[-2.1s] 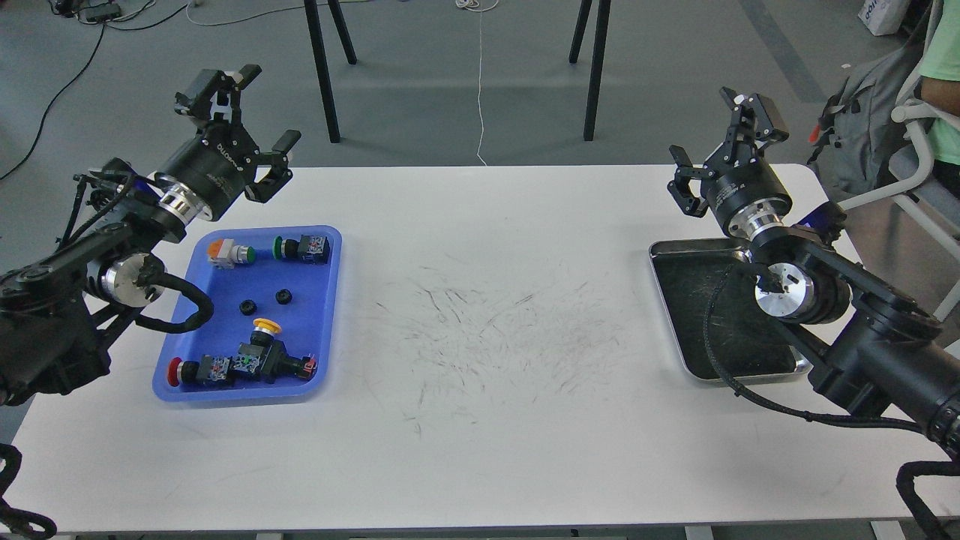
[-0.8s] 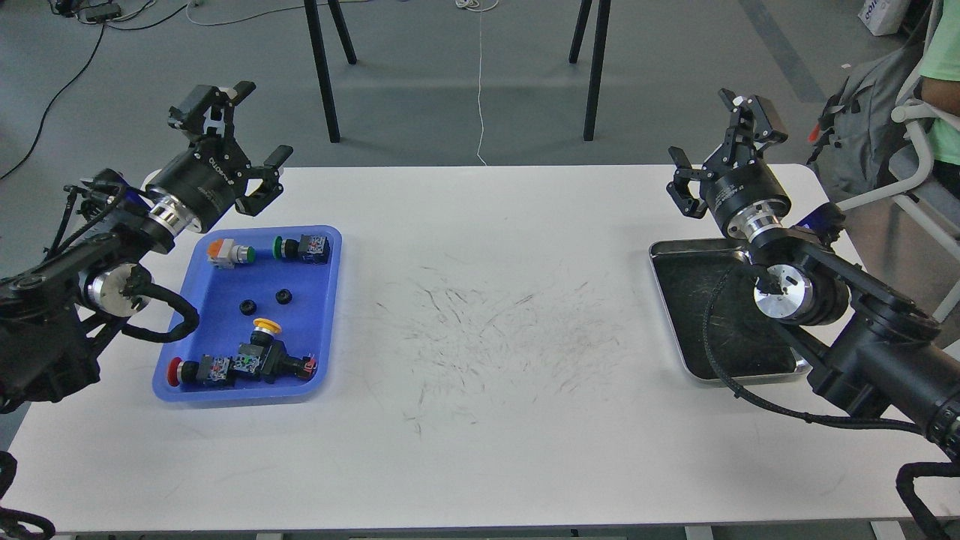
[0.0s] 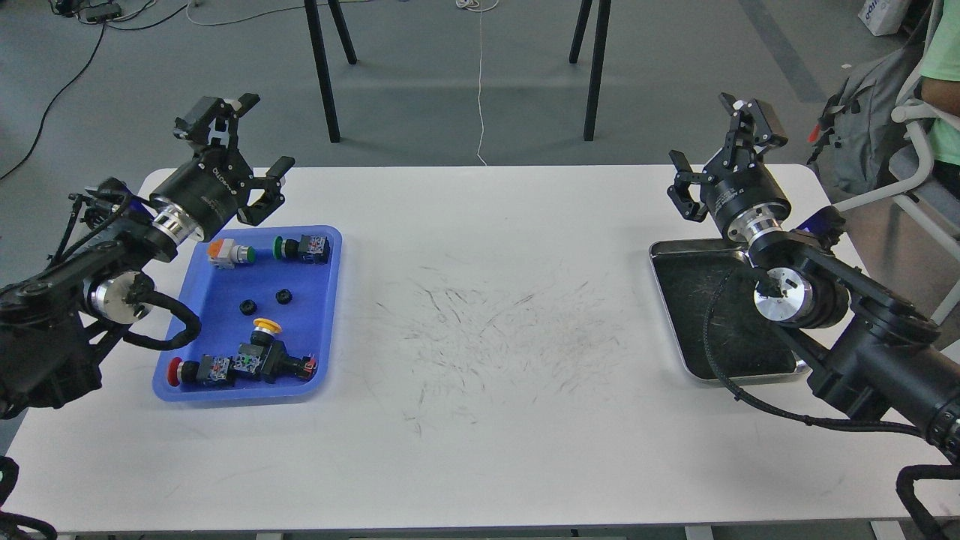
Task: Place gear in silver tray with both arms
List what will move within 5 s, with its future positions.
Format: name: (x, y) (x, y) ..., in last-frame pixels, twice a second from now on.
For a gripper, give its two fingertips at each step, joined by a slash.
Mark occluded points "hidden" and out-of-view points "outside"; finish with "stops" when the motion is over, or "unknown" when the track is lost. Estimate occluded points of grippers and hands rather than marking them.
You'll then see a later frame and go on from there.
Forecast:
robot's left gripper: (252, 101)/(285, 157) (226, 68)/(267, 126) (257, 96)/(283, 155) (239, 118)/(246, 174) (211, 70)/(223, 128) (228, 108)/(231, 161) (241, 206)/(210, 230) (241, 237)/(195, 222) (254, 255)/(209, 237) (245, 261)/(201, 233) (273, 255)/(226, 241)
robot's right gripper: (720, 98)/(674, 149) (722, 102)/(675, 153) (723, 107)/(677, 158) (717, 110)/(672, 160) (718, 119)/(673, 169) (719, 122)/(673, 172) (717, 125)/(671, 175) (714, 125)/(670, 175) stops

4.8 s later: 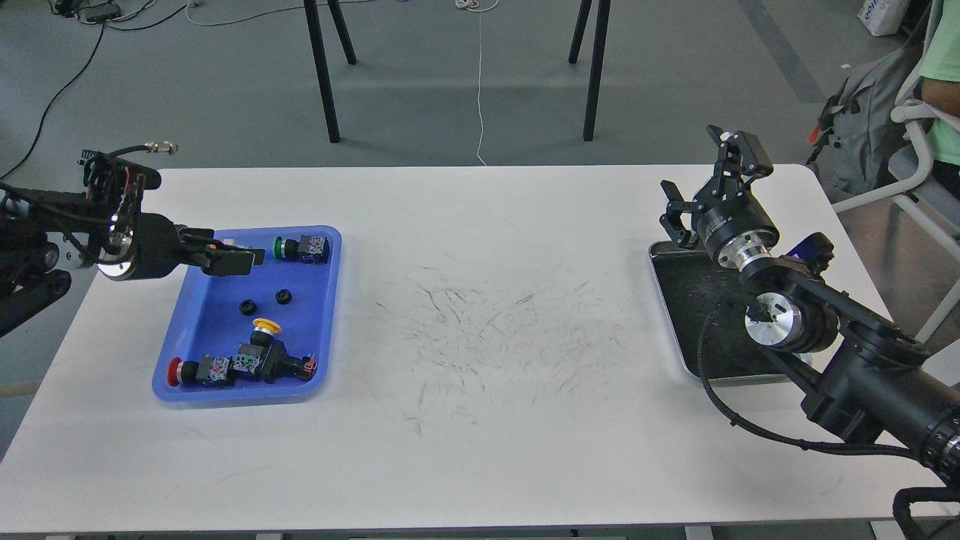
small black gear: (247, 307) (247, 307) hidden hidden hidden (247, 307) (251, 309) (254, 310) (257, 310) (266, 302) (316, 266)
robot's left gripper: (259, 258)/(211, 238) (264, 290)/(221, 269) (259, 295)/(219, 272) (273, 310)/(236, 287) (282, 310)/(254, 291) (259, 313)/(229, 294) (260, 315)/(236, 298) (268, 318)/(249, 305) (257, 318)/(243, 308) (258, 316)/(248, 309) (267, 287)/(258, 280)

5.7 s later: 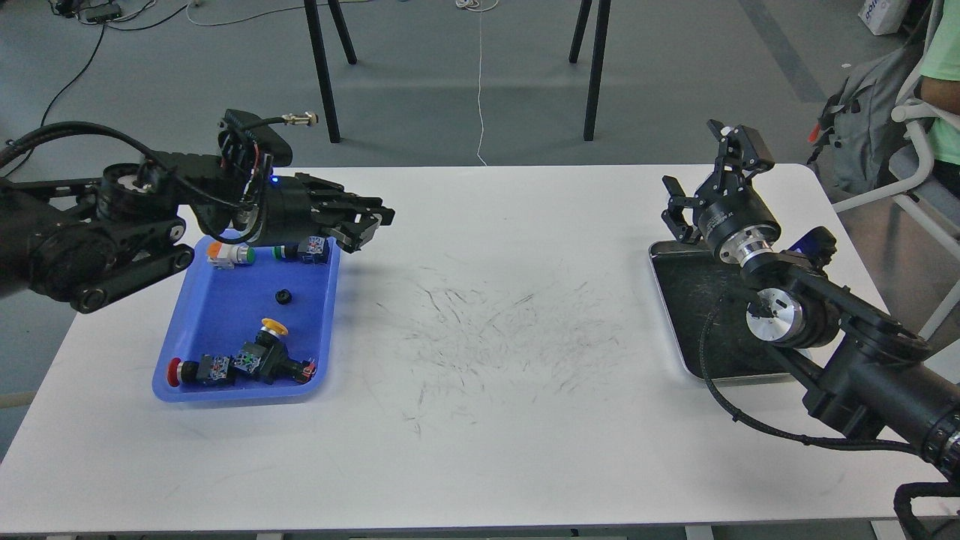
small black gear: (386, 216) (510, 253) (564, 297) (537, 306) (564, 338) (572, 359) stops
robot's left gripper: (382, 213)/(379, 210) (494, 244)/(491, 240) (564, 296)/(561, 291) (536, 303)/(533, 297) (574, 342)/(569, 335) (574, 359)/(567, 348) (579, 364)/(566, 344) (598, 336)/(577, 312) (607, 198)/(570, 187) (485, 38)/(461, 75) outside/(356, 30)
robot's right gripper: (709, 124)/(667, 174) (711, 111)/(670, 163) (707, 103)/(668, 157) (708, 103)/(669, 157) (708, 106)/(670, 159) (701, 111)/(665, 164) (701, 111)/(664, 165) (709, 111)/(676, 165) (727, 101)/(695, 158) (686, 93)/(672, 151) (624, 125)/(639, 170)

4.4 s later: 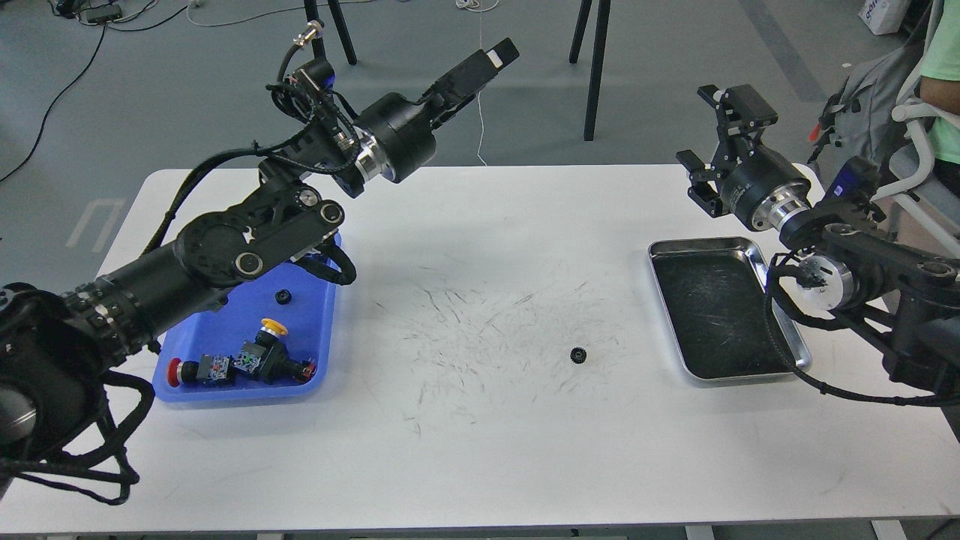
robot's left gripper: (502, 46)/(473, 77) outside/(364, 28) (265, 19)/(299, 84) (217, 22)/(259, 88) (199, 56)/(237, 117) (207, 67)/(244, 126) (204, 67)/(242, 126) (202, 68)/(240, 127) stops
robot's right gripper: (695, 91)/(677, 150) (629, 120)/(641, 167) (561, 196)/(599, 208) (548, 295)/(585, 271) (533, 337)/(564, 301) (569, 366)/(590, 320) (565, 377)/(582, 331) (572, 375)/(583, 340) (573, 368)/(582, 341) stops

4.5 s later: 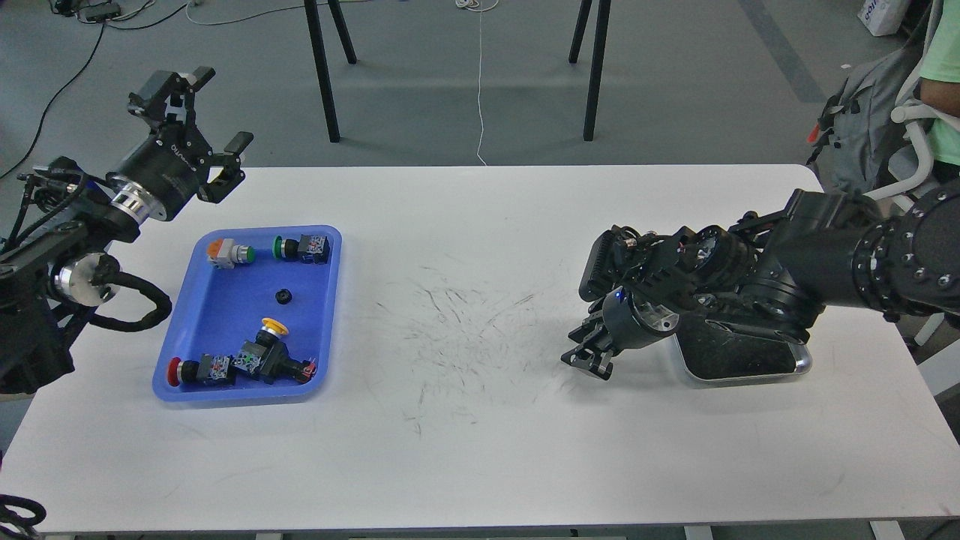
small black gear: (578, 351) (579, 345) (580, 340) (618, 290) (713, 282) (741, 291) (726, 284) (722, 288) (713, 296) stops
robot's left gripper: (206, 74)/(242, 133) (204, 75)/(240, 134) (203, 77)/(239, 136) (212, 83)/(246, 141) (232, 88)/(264, 145) (249, 95)/(279, 151) (249, 97)/(279, 153) (249, 96)/(279, 153) (247, 95)/(278, 152) (248, 52)/(284, 112) (323, 69)/(353, 131)
robot's right gripper: (571, 363)/(577, 343) (578, 362)/(582, 348) (581, 350)/(581, 349) (616, 278)/(617, 277) (705, 279)/(705, 278) (744, 288)/(745, 288) (728, 283)/(730, 281) (716, 292)/(732, 274) (693, 269)/(726, 243) (645, 169)/(684, 166) (657, 127)/(689, 144)

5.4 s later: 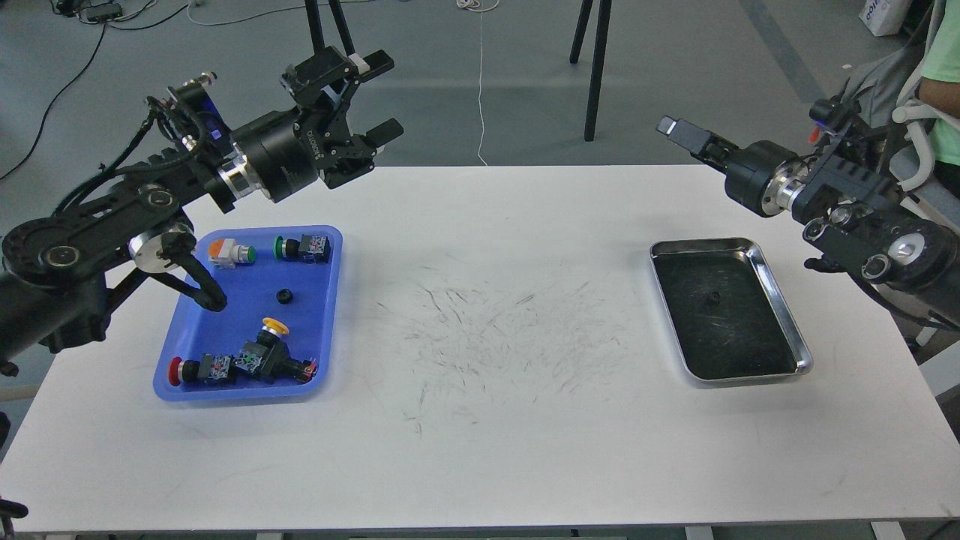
robot's left gripper: (388, 63)/(396, 124) (390, 59)/(387, 114) (384, 62)/(375, 111) (455, 257)/(422, 249) (381, 155)/(351, 160) outside/(309, 16) (347, 84)/(332, 118) (347, 232)/(310, 226) (314, 261)/(272, 245) (293, 266)/(248, 245) (293, 294)/(251, 271)
robot's right gripper: (660, 126)/(691, 144) (661, 114)/(688, 136) (666, 122)/(692, 146) (668, 121)/(693, 144) (664, 120)/(689, 144) (661, 134)/(685, 158) (662, 135)/(686, 160) (692, 92)/(702, 134) (744, 69)/(730, 122) (744, 71)/(730, 124) (738, 75)/(726, 127)

